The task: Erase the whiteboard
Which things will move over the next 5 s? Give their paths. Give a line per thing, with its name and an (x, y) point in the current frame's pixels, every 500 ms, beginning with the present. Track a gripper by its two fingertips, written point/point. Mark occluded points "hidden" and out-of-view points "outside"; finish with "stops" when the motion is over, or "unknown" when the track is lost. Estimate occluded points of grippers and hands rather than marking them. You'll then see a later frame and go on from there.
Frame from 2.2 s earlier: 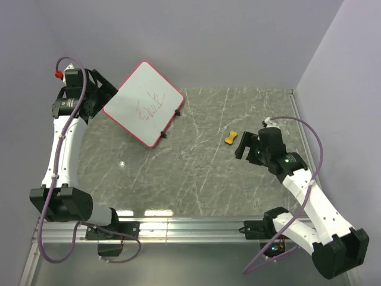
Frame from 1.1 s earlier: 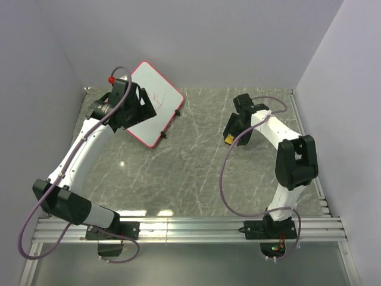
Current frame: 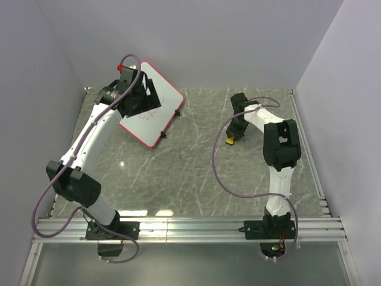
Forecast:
red-framed whiteboard: (145, 104) (145, 104) (145, 104) (146, 104) (151, 108) (177, 118) (200, 134) (209, 140) (210, 141) stops
yellow bone-shaped eraser: (231, 138) (236, 143) (241, 150) (244, 158) (243, 157) (243, 159) (231, 146) (215, 128) (217, 131) (225, 139) (226, 139)
robot's left gripper: (137, 112)/(157, 105) (108, 98)/(124, 89) (109, 80)/(121, 73) (130, 84)/(134, 81) (135, 88)/(140, 86) (167, 95)/(173, 96) (194, 114)/(200, 115) (198, 120)/(205, 121) (197, 123)/(204, 123) (197, 124)/(204, 125) (197, 126)/(205, 127)
robot's right gripper: (230, 138)/(234, 140) (233, 146)/(237, 147) (239, 148)/(244, 149) (243, 158)/(247, 160) (242, 156)/(247, 158) (242, 159)/(247, 160) (233, 149)/(237, 151) (208, 121)/(211, 123) (214, 131)/(218, 133) (225, 140)/(228, 143) (225, 139)/(228, 141)

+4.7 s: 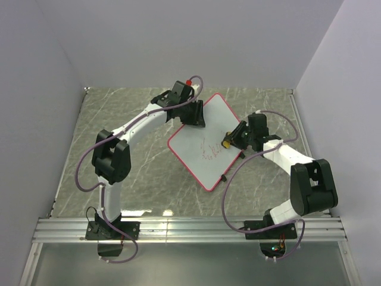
yellow bone-shaped eraser: (227, 141) (225, 137) (221, 129) (230, 134) (231, 140) (226, 148) (226, 151) (234, 144) (226, 147) (217, 160) (208, 149)
robot's left gripper: (197, 125)/(205, 126) (198, 127)/(205, 128) (197, 130)/(205, 131) (196, 133)/(204, 134) stops
robot's right gripper: (226, 141)/(229, 143) (223, 136)/(226, 138) (219, 128)/(222, 131) (223, 128)/(225, 130) (232, 135)/(234, 138) (223, 148)/(226, 150) (219, 159)/(222, 161) (232, 142)/(235, 145) (222, 147)/(225, 150) (214, 161)/(217, 163) (202, 142)/(205, 144)

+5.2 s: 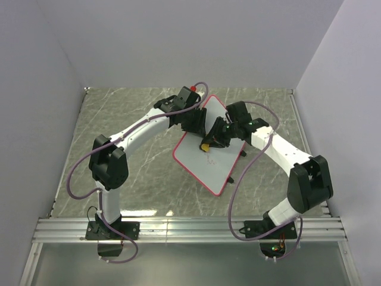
yellow bone-shaped eraser: (205, 144) (211, 157) (221, 166) (226, 173) (200, 158) (205, 160) (228, 169) (225, 155) (216, 137) (223, 161) (221, 148)
robot's right gripper: (202, 142)/(206, 145) (209, 157)/(213, 158) (218, 166)/(222, 167) (223, 171)/(227, 173) (195, 157)/(199, 157) (196, 158)/(199, 158) (225, 166)/(229, 168) (225, 157)/(229, 158) (212, 135)/(216, 137) (221, 162)/(224, 164) (218, 142)/(222, 144)

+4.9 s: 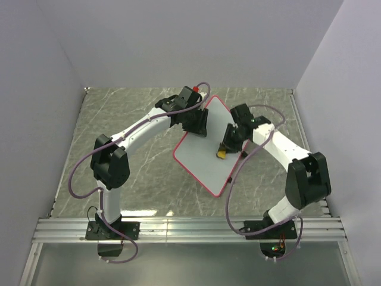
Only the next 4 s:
yellow bone-shaped eraser: (222, 151) (216, 129) (229, 148) (243, 168) (248, 176) (245, 175) stops
robot's left gripper: (198, 133)/(206, 135) (198, 133)/(206, 135) (199, 134)/(207, 136) (192, 134)/(206, 137) (185, 127)/(202, 131) (172, 115)/(194, 118) (137, 118)/(162, 116) (140, 124)/(163, 121) (139, 119)/(163, 115)
robot's right gripper: (220, 150)/(224, 152) (214, 128)/(218, 130) (228, 148)/(232, 149) (242, 162)/(246, 164) (244, 172)/(261, 182) (244, 159)/(261, 170) (246, 131)/(262, 137) (250, 142)/(266, 146) (251, 144)/(267, 149)

